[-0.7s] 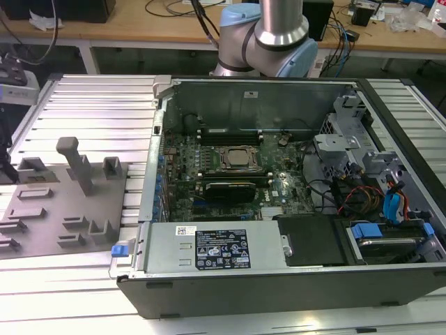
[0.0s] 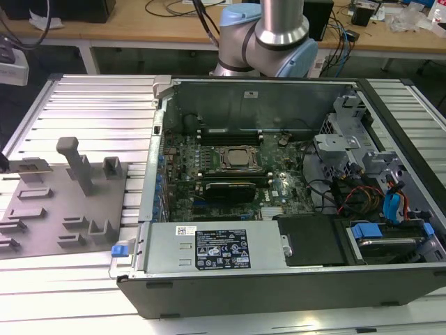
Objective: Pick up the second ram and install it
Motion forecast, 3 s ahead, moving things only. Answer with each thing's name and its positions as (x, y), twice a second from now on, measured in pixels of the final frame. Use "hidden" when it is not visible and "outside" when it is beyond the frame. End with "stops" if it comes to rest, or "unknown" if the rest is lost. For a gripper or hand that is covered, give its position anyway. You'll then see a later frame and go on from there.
RAM stick: (26, 166) (23, 160) (19, 154) (15, 147) (10, 140) (6, 133) (3, 129)

